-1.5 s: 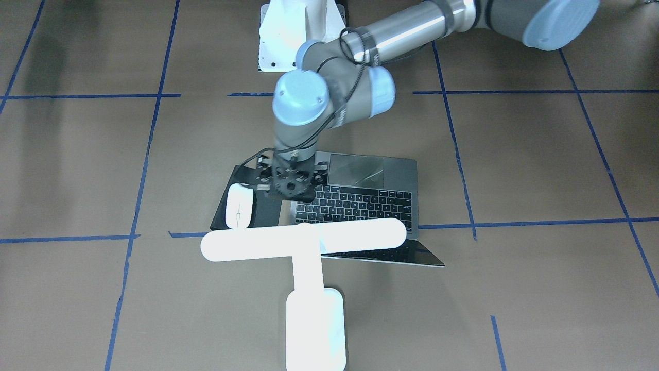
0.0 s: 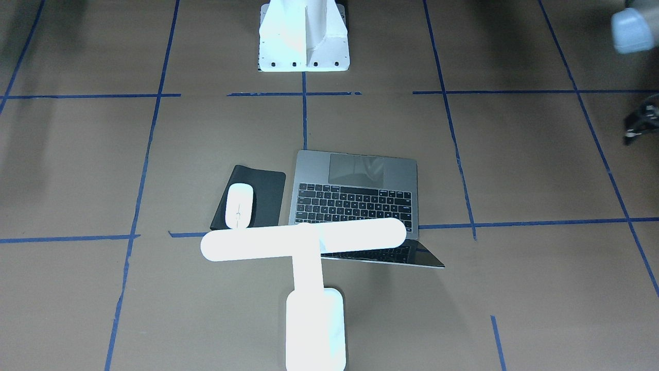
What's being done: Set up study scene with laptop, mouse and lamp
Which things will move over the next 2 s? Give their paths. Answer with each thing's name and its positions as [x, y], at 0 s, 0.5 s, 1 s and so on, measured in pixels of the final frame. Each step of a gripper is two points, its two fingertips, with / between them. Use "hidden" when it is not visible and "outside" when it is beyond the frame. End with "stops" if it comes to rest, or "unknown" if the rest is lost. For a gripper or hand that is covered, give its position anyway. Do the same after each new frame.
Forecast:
robot's left gripper: outside/[625, 143] outside outside stops

